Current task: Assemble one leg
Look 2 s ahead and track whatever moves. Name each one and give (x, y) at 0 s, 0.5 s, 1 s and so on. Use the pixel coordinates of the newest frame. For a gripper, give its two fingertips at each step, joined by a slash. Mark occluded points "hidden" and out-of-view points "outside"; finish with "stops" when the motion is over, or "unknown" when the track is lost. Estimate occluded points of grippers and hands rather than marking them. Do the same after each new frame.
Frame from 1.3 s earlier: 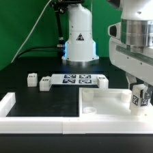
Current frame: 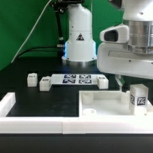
white table leg with tags: (139, 101) (139, 101) (137, 100) (132, 100) (127, 99)
white square tabletop: (114, 107) (114, 107) (112, 106) (107, 104) (103, 102)
gripper: (127, 92)/outside (124, 95)/(152, 93) (132, 94)/(145, 94) (126, 93)/(138, 96) (120, 92)/(132, 95)

